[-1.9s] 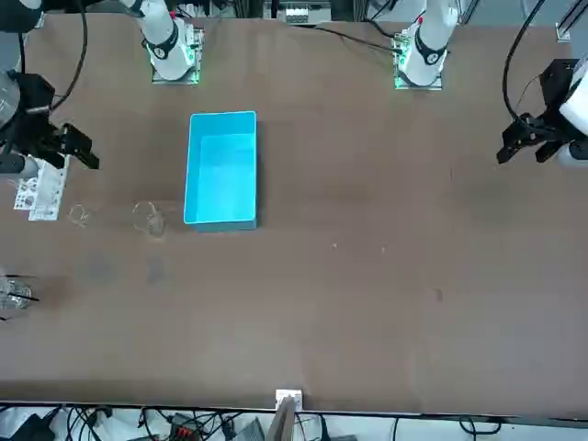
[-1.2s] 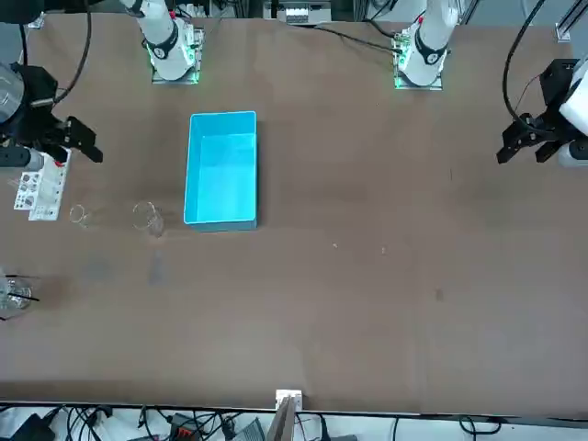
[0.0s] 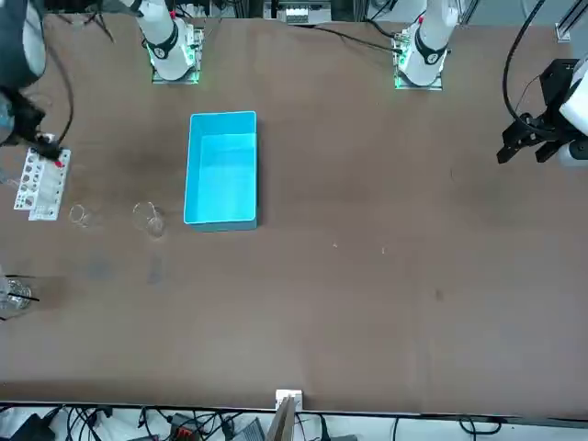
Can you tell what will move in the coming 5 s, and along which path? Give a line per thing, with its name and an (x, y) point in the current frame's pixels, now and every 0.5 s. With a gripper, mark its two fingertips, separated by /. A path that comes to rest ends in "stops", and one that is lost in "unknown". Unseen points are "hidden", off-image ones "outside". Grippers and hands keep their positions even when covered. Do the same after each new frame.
left gripper: (57, 156)/(42, 149) (42, 185)/(53, 156) (33, 183)/(39, 154) (32, 163)/(39, 133) (36, 168)/(40, 139) (36, 174)/(39, 145) (29, 173)/(32, 146) (27, 170)/(29, 149) (25, 169)/(27, 154) (26, 170)/(28, 159) (27, 168)/(28, 162)

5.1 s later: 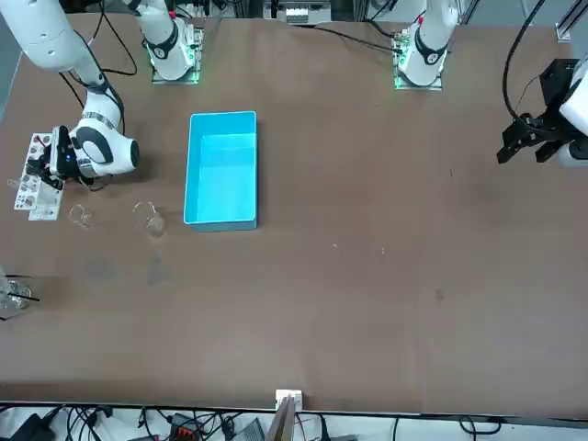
clear glass rod: (40, 174) (31, 171) (17, 167) hidden hidden hidden hidden hidden hidden hidden hidden
left gripper: (27, 167)/(28, 163) (17, 165)/(17, 160) (2, 159)/(3, 154) (2, 151)/(2, 146) (11, 148)/(12, 143) (20, 145)/(21, 141) (77, 181)/(78, 177) (96, 194)/(97, 189) (104, 198)/(105, 194) (109, 203)/(111, 198) (114, 205)/(116, 199)

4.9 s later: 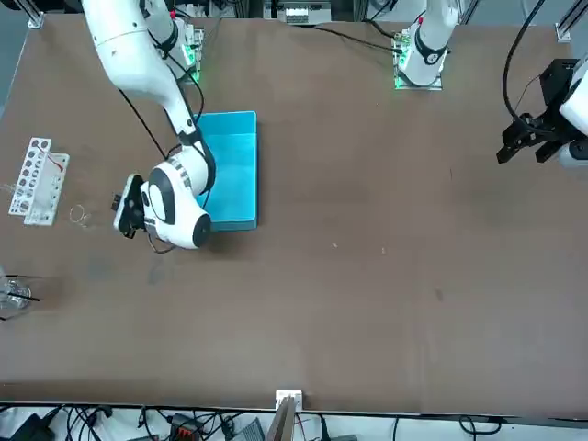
left gripper: (113, 205)/(115, 199) (116, 206)/(119, 198) (118, 209)/(123, 194) (105, 207)/(112, 186) (79, 200)/(85, 175) (52, 192)/(58, 164) (35, 162)/(39, 133) (26, 157)/(33, 126) (37, 164)/(42, 132) (34, 164)/(39, 134) (30, 163)/(34, 135)

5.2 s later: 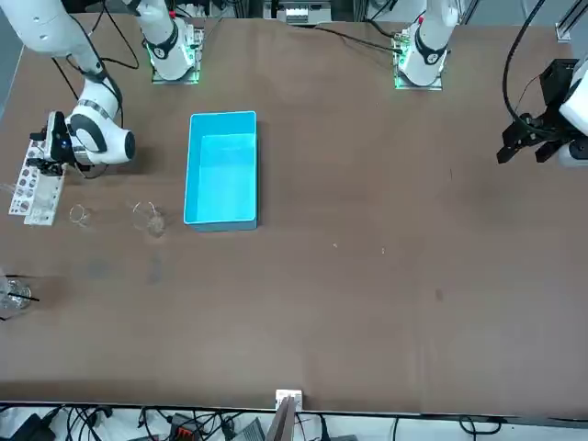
left gripper: (28, 162)/(31, 136) (27, 154)/(29, 139) (28, 153)/(30, 139) (28, 152)/(31, 140) (30, 151)/(32, 141) (31, 148)/(32, 141) (29, 147)/(30, 141) (26, 146)/(27, 141) (24, 146)/(26, 140) (20, 145)/(22, 139) (14, 144)/(16, 138)

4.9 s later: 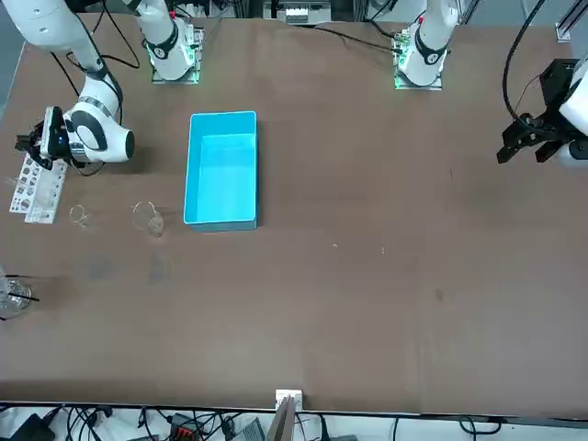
left gripper: (16, 144)/(17, 139) (11, 143)/(13, 138) (10, 143)/(12, 137) (7, 141)/(9, 135) (0, 134)/(0, 129) (0, 135)/(0, 130) (13, 171)/(14, 165) (22, 182)/(23, 176) (32, 192)/(32, 187) (40, 201)/(41, 195) (43, 203)/(45, 195)

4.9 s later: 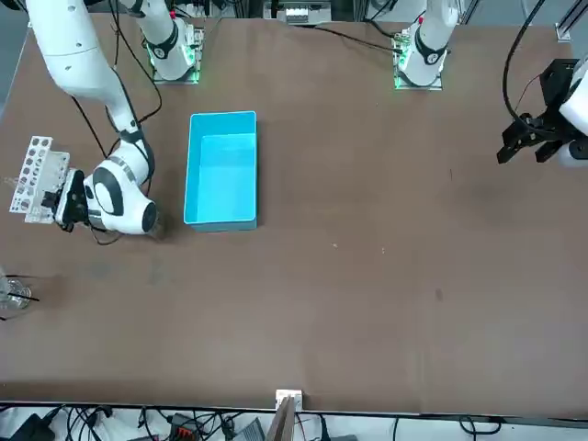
left gripper: (42, 202)/(44, 196) (45, 206)/(49, 195) (46, 216)/(55, 186) (45, 215)/(54, 183) (48, 212)/(55, 181) (66, 208)/(66, 178) (66, 191)/(93, 175) (62, 191)/(96, 167) (57, 190)/(99, 158) (54, 172)/(97, 146) (52, 134)/(90, 130)

